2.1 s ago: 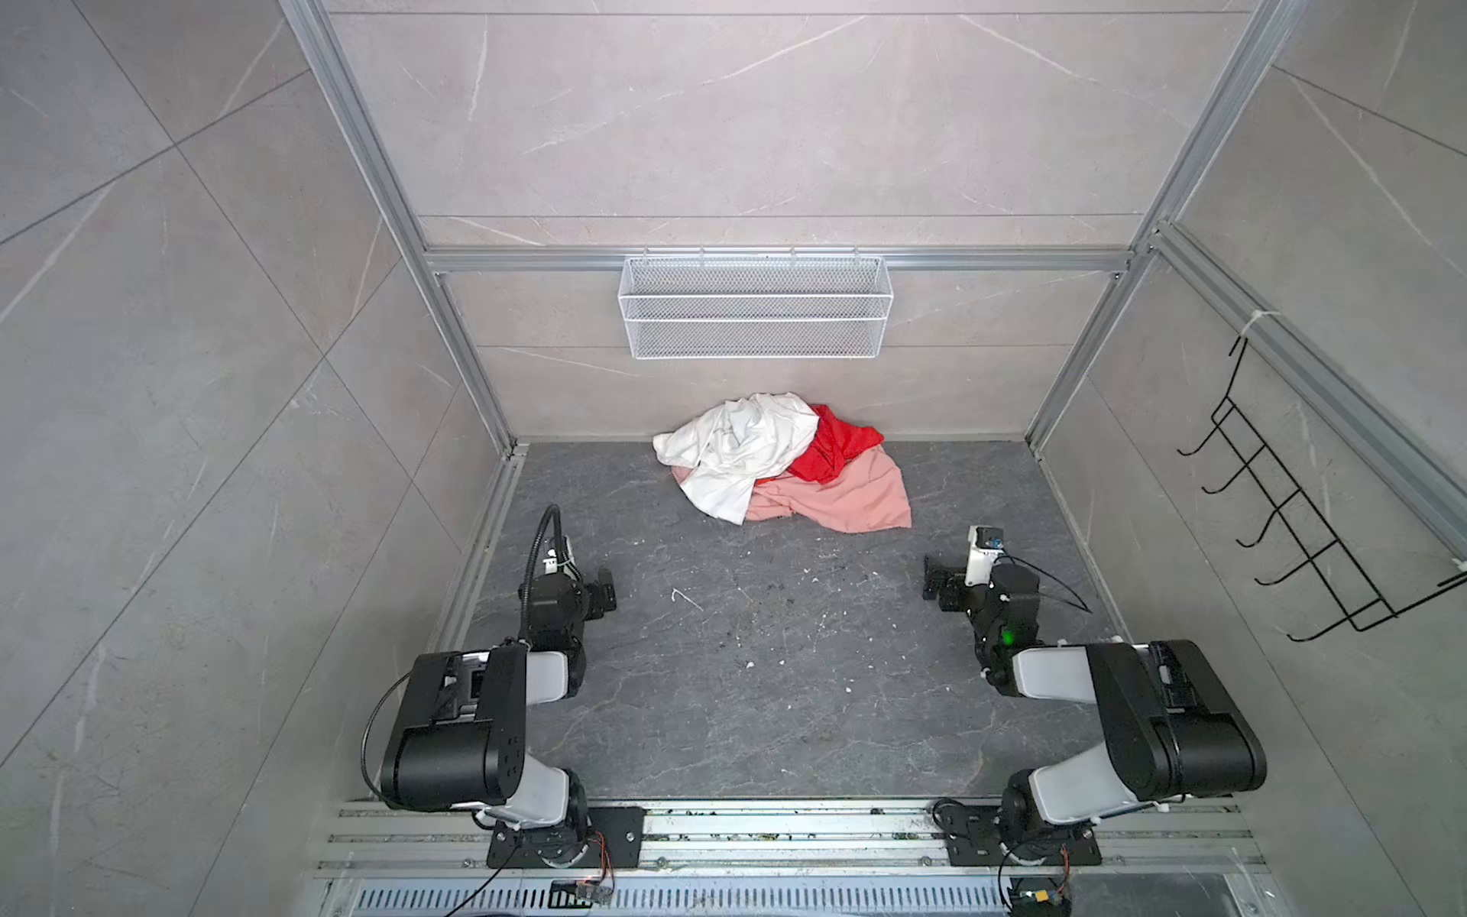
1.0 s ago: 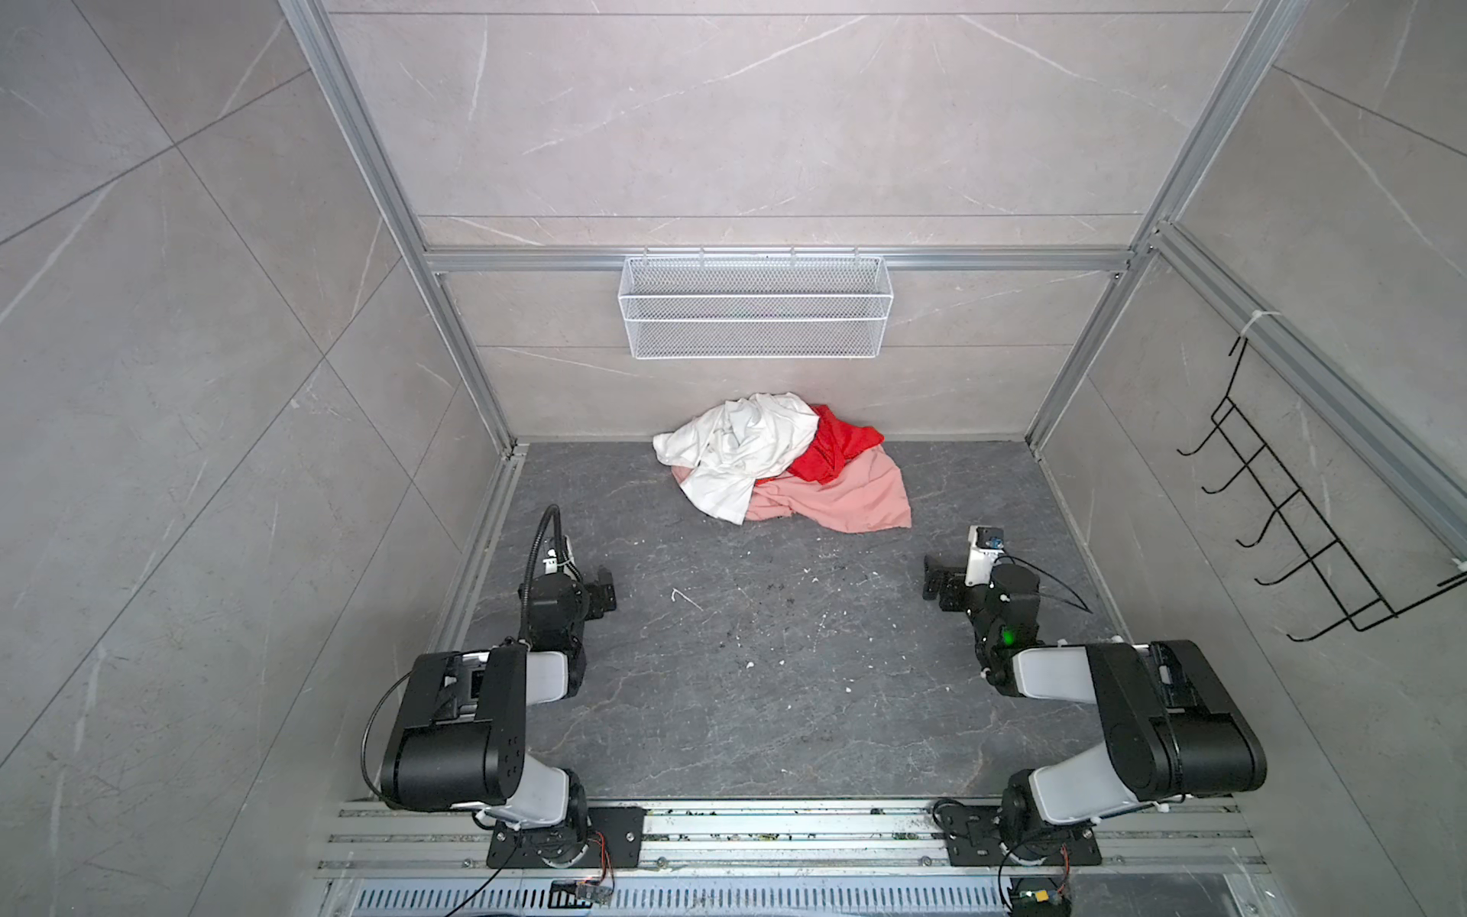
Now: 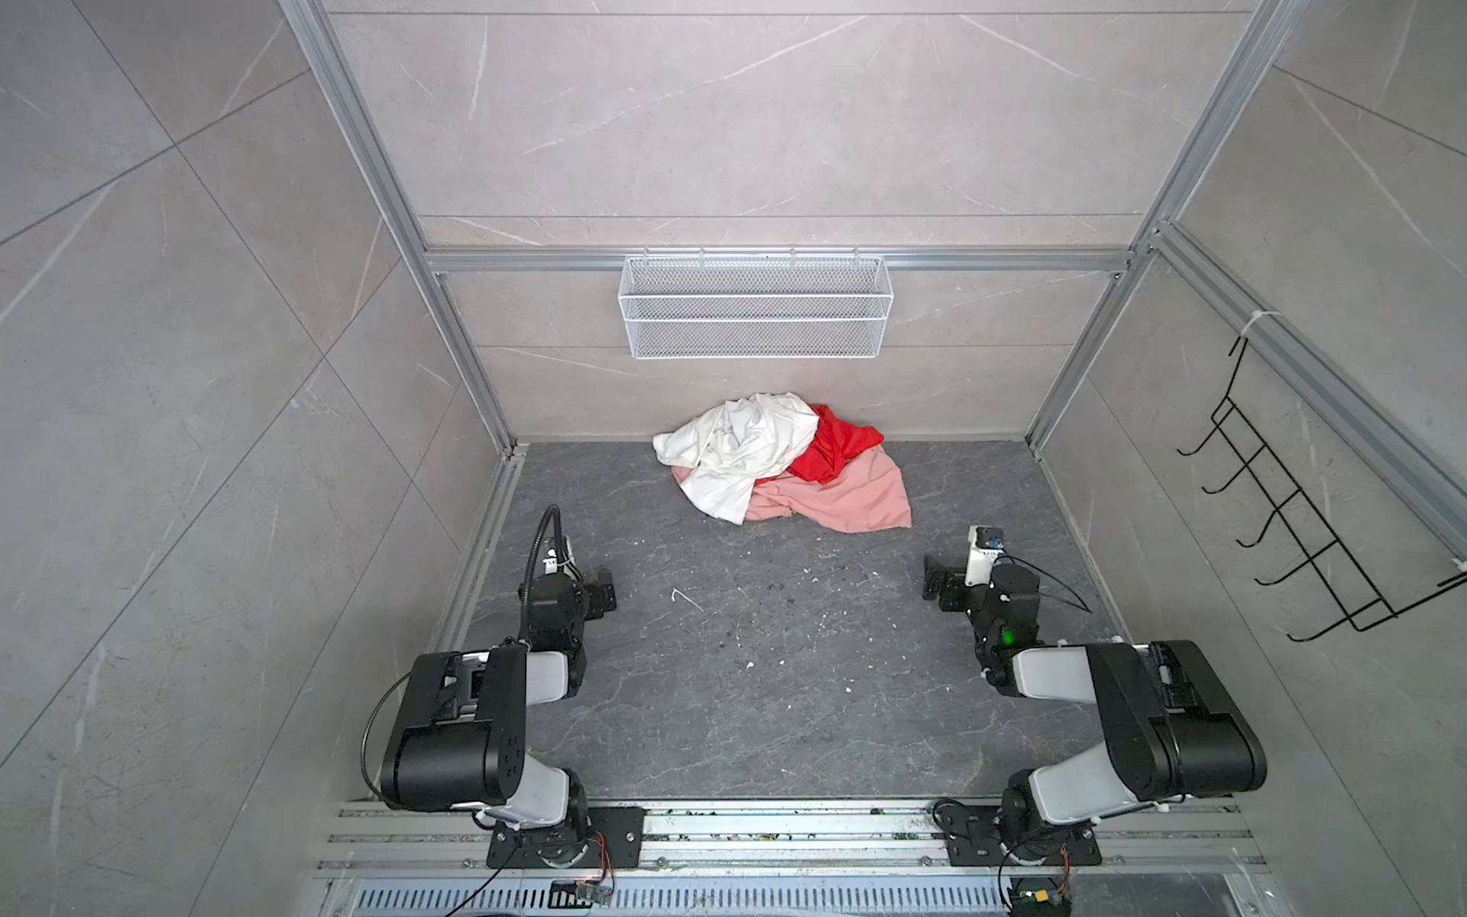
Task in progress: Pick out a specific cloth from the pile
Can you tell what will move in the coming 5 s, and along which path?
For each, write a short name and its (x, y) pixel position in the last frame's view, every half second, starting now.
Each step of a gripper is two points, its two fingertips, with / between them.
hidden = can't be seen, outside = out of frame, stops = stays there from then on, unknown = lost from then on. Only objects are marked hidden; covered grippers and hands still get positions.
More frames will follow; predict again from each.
robot's left gripper: (543, 580)/(600, 571) (532, 558)/(591, 545) (571, 515)/(626, 504) (622, 501)/(667, 488) (654, 491)/(694, 478) (667, 485)/(704, 472) stops
robot's right gripper: (927, 559)/(980, 560) (933, 530)/(989, 533) (913, 497)/(962, 511) (876, 468)/(913, 486) (863, 441)/(884, 460) (867, 432)/(881, 452) (869, 432)/(876, 444) (871, 430)/(872, 433) (857, 427)/(858, 429) stops

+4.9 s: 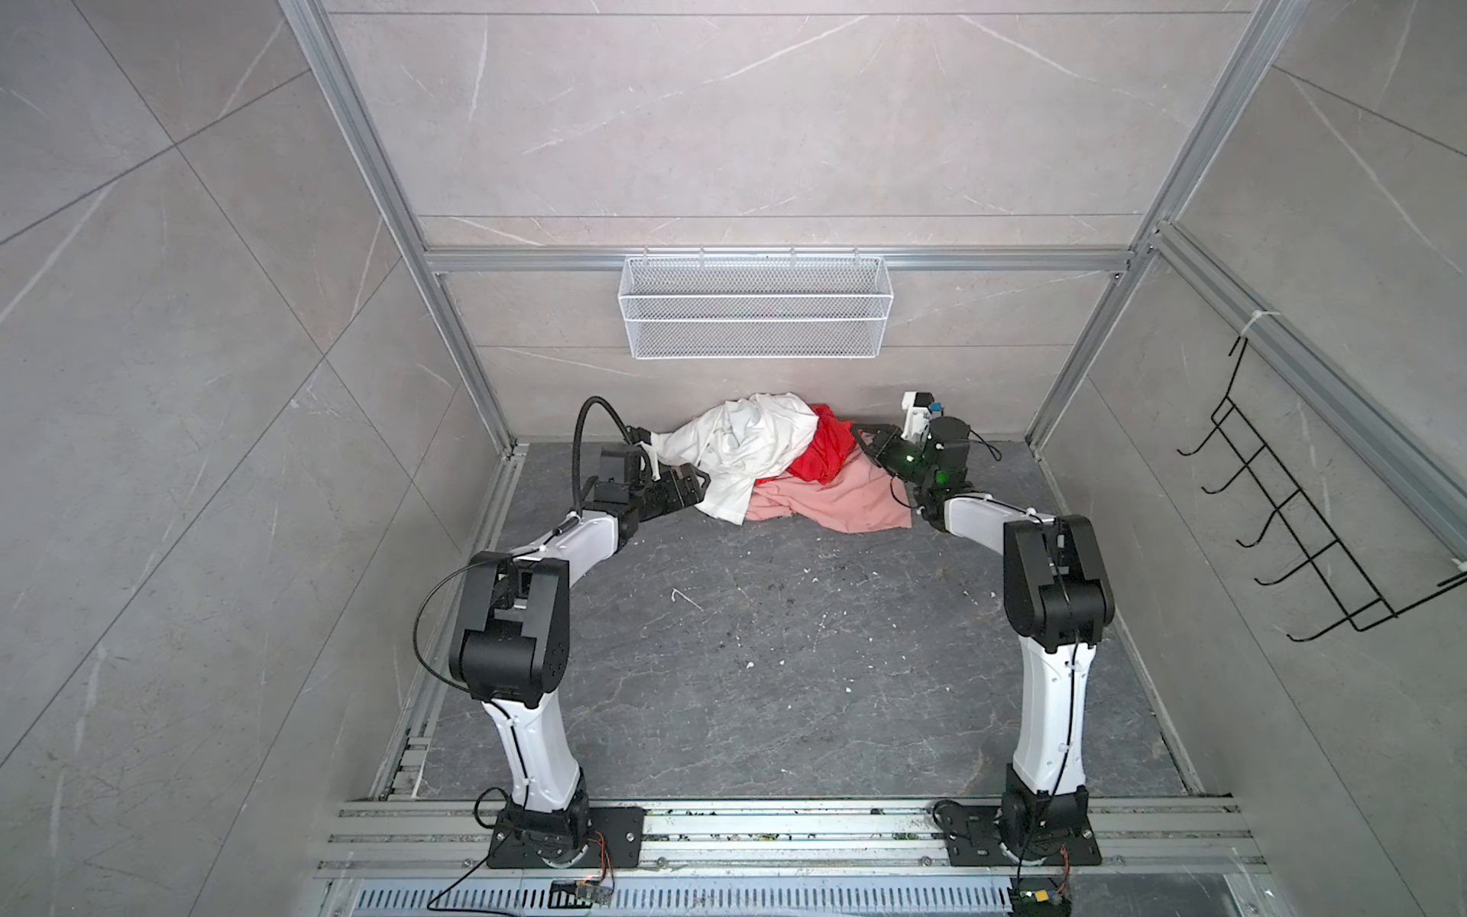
red cloth: (825, 445) (823, 445) (820, 445) (818, 447) (822, 447) (841, 445) (842, 439) (844, 431) (846, 426) (850, 423) (857, 419)
pink cloth: (821, 488) (823, 491) (825, 493) (828, 498) (832, 505) (837, 511) stops
robot's left gripper: (671, 493)/(709, 480) (673, 495)/(711, 481) (681, 496)/(719, 484) (690, 492)/(728, 481) (717, 487)/(754, 478) (722, 491)/(760, 483) (726, 497)/(762, 488) (733, 489)/(769, 480) (737, 478)/(772, 469) stops
robot's right gripper: (852, 427)/(853, 427) (854, 417)/(855, 418) (847, 413)/(848, 414) (839, 405)/(840, 405) (835, 398)/(836, 399) (838, 377)/(839, 377) (842, 365)/(843, 365) (850, 350)/(851, 350) (856, 338)/(857, 338) (863, 331)/(865, 331) (874, 324)/(876, 324)

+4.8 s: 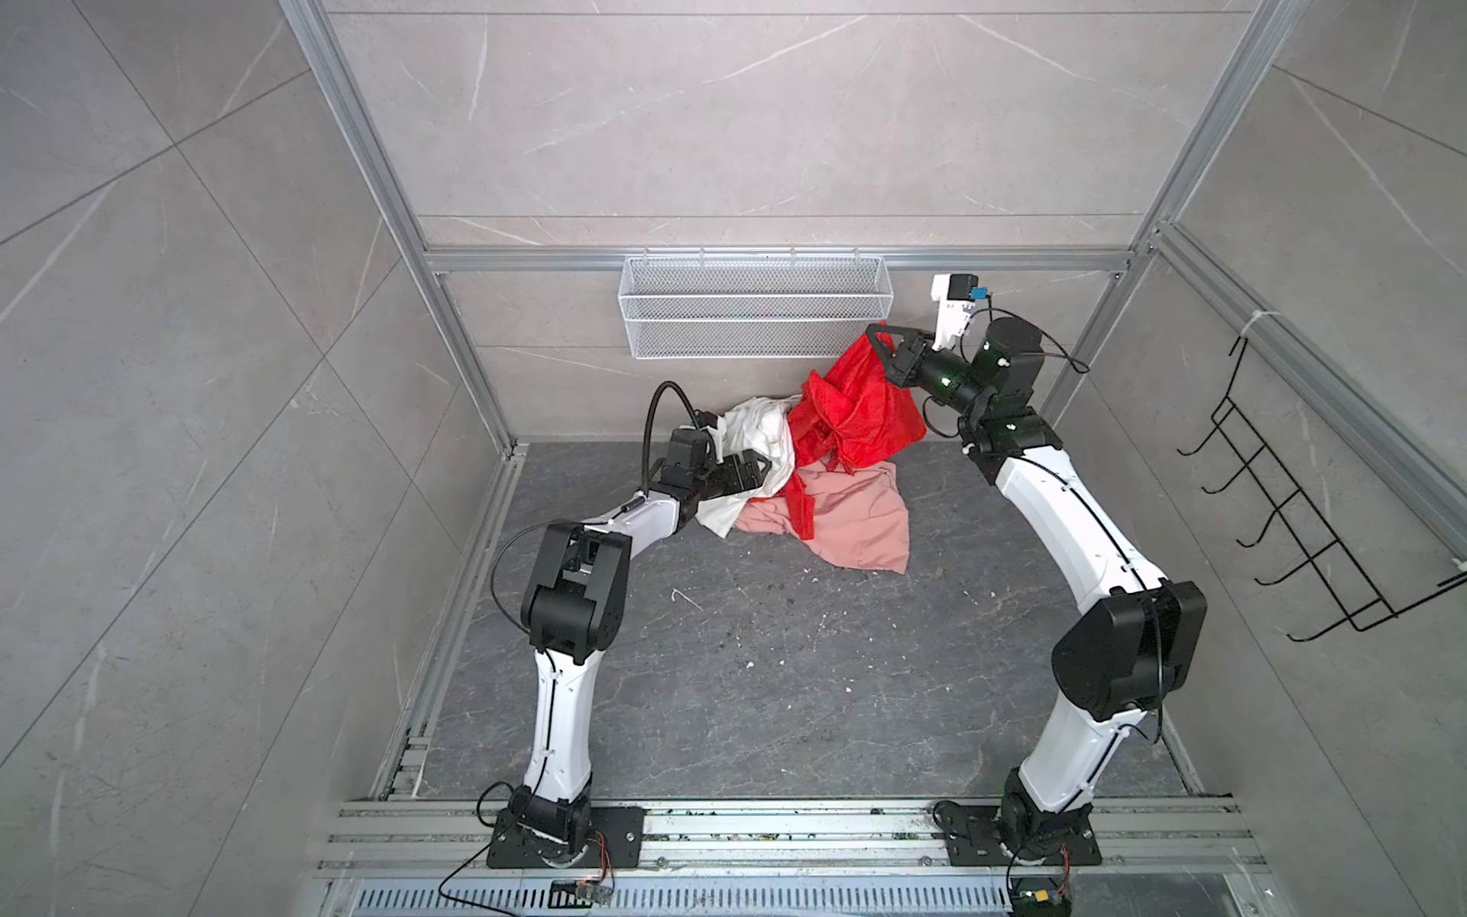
red cloth: (853, 422) (861, 416) (871, 403) (876, 401) (880, 399) (879, 400) (878, 401) (879, 392) (899, 393) (918, 396) (924, 399)
white cloth: (749, 456) (756, 458) (763, 458) (771, 462) (777, 465) (777, 466) (777, 468) (779, 468) (785, 470) stops
pink cloth: (837, 511) (849, 511) (864, 511) stops
robot's left gripper: (735, 473)/(770, 464) (734, 475)/(769, 466) (734, 475)/(769, 466) (751, 457)/(785, 451) (765, 448)/(802, 442) (782, 422)/(814, 419) (789, 439)/(805, 438) (793, 441)/(796, 441) (793, 436)/(797, 436) (801, 452)/(805, 452) (815, 449)/(822, 449)
robot's right gripper: (869, 328)/(871, 328) (880, 312)/(881, 312) (888, 292)/(890, 292) (892, 276)/(894, 276) (891, 277)/(893, 277) (889, 277)/(891, 277) (889, 277)/(890, 277) (893, 261)/(895, 261) (926, 223)/(928, 223) (949, 205)/(951, 205) (961, 202)/(963, 202)

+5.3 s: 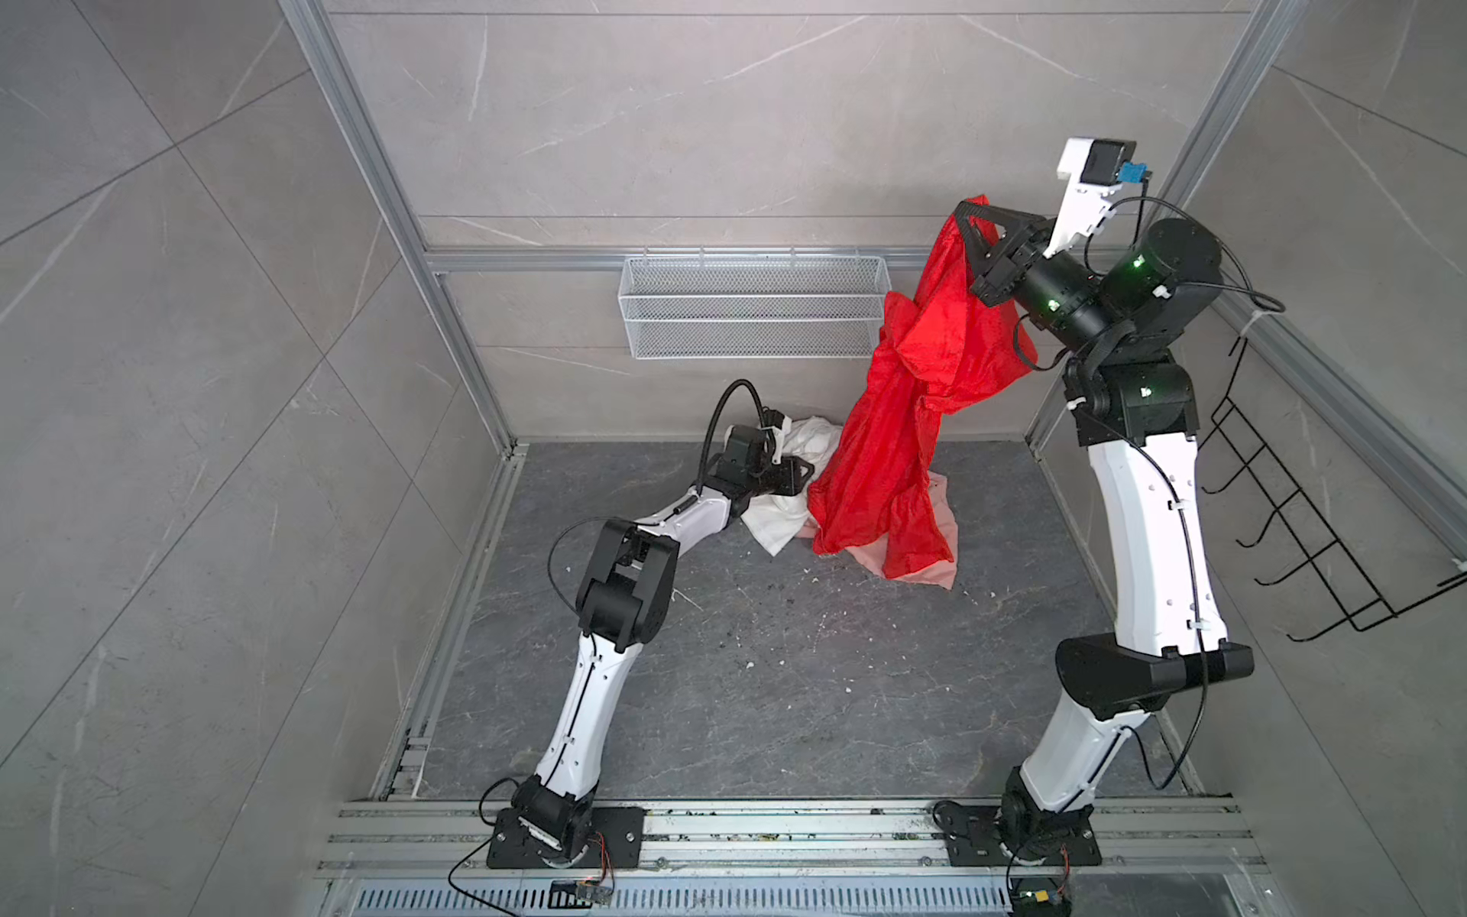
red cloth: (921, 401) (931, 397) (928, 410) (902, 463) (878, 504) (865, 490) stops
robot's left gripper: (797, 466)/(812, 467) (778, 430)/(806, 432) (762, 468)/(790, 473) (763, 509)/(793, 522) (767, 563)/(799, 583) (764, 566)/(797, 588) (782, 566)/(816, 595) (782, 559)/(819, 588) (788, 556)/(824, 585) (809, 559)/(822, 569) (812, 560)/(814, 562)
robot's right gripper: (958, 207)/(961, 207) (970, 215)/(973, 215) (971, 227)/(973, 226) (948, 283)/(950, 282) (911, 320)/(913, 319) (889, 325)/(891, 324) (876, 329)/(877, 328) stops

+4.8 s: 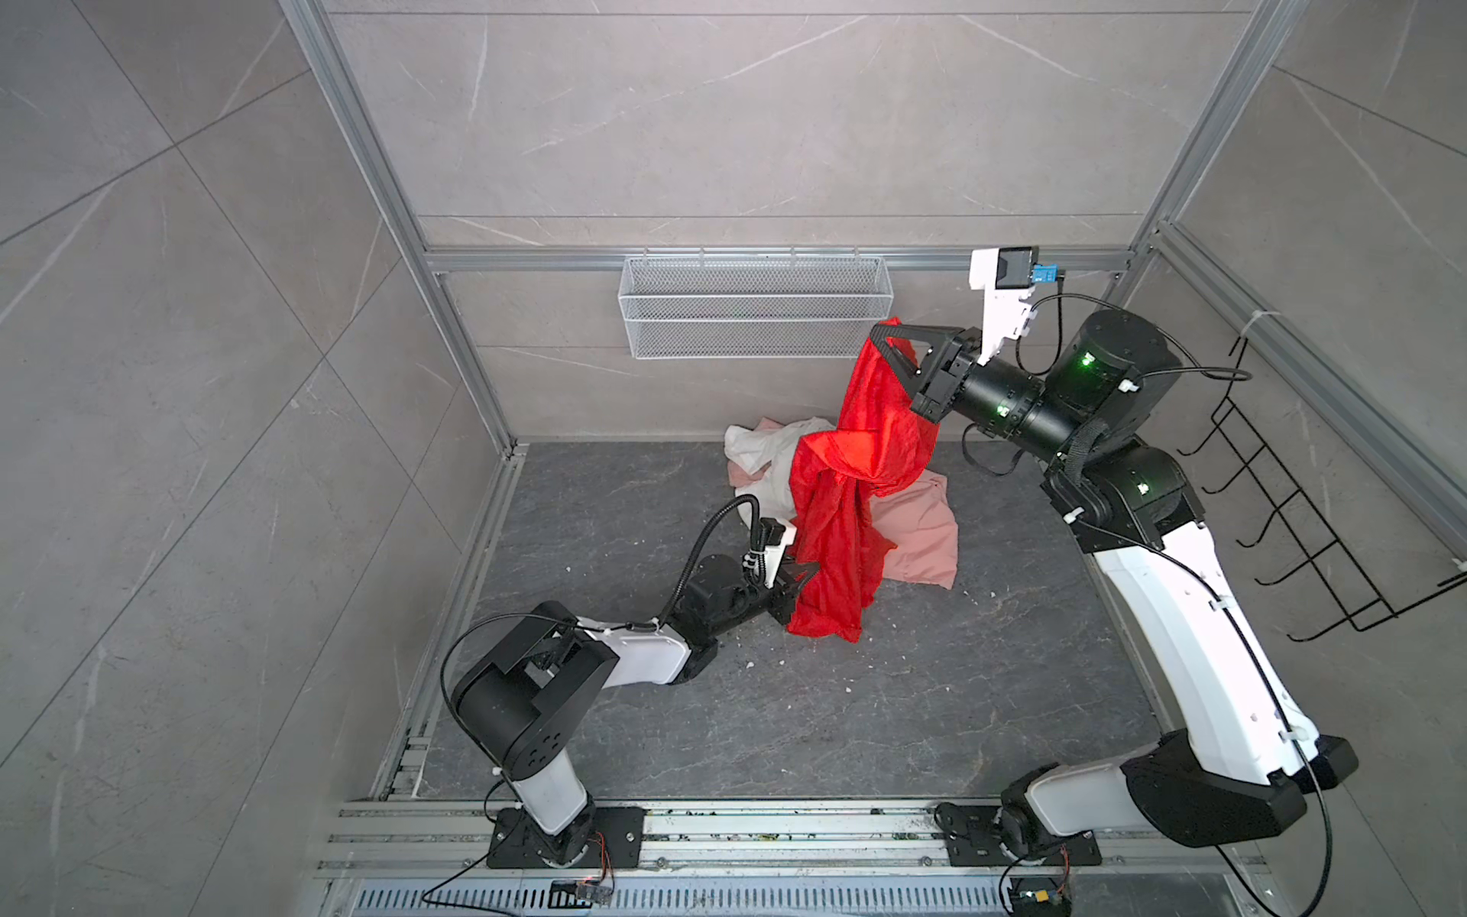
red cloth: (860, 486) (856, 486) (841, 501) (822, 524) (803, 563) (788, 588) (779, 597) (780, 593) stops
robot's left gripper: (815, 563)/(817, 565) (803, 547)/(805, 549) (779, 544)/(781, 545) (766, 542)/(769, 544) (760, 533)/(763, 535) stops
robot's right gripper: (872, 331)/(874, 330) (880, 338)/(882, 337) (885, 364)/(887, 363) (881, 407)/(883, 406) (854, 490)/(856, 490) (844, 566)/(846, 566) (824, 614)/(834, 616) (833, 605)/(861, 599) (782, 650)/(819, 609) (760, 627)/(807, 584) (770, 614)/(793, 593)

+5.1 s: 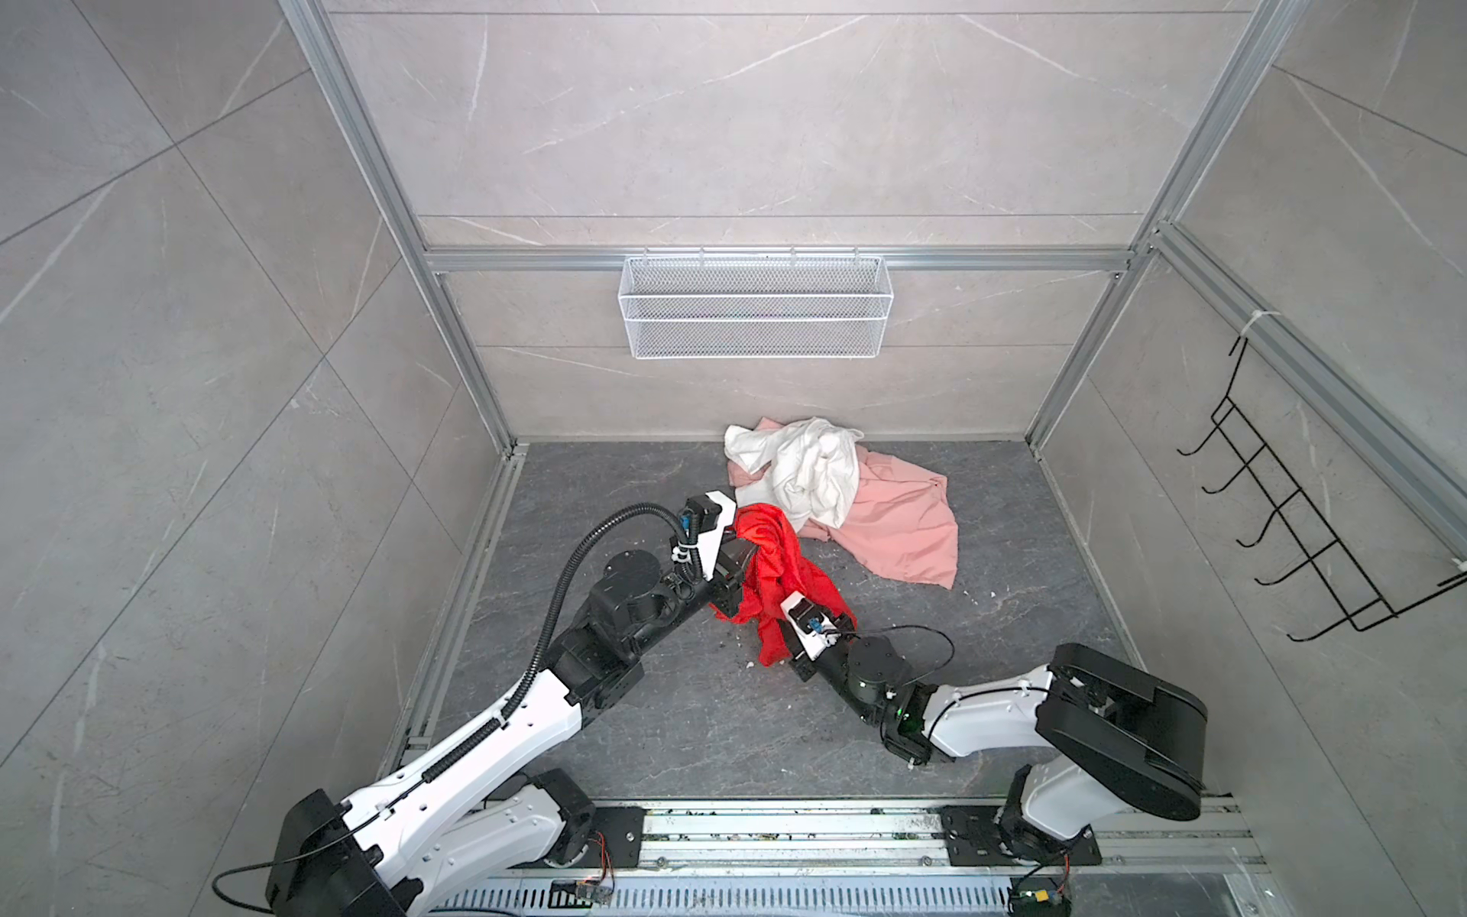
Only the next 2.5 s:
red cloth: (777, 582) (775, 580) (785, 593) (778, 671) (773, 678) (768, 679)
robot's left gripper: (760, 530)/(762, 532) (755, 528)/(757, 530) (747, 538)/(749, 540) (711, 636)/(740, 650) (667, 600)/(726, 619) (568, 588)/(623, 587)
robot's right gripper: (773, 611)/(790, 596) (793, 593)/(797, 590) (822, 593)/(826, 590) (798, 673)/(832, 639) (863, 603)/(922, 570) (932, 584)/(990, 586)

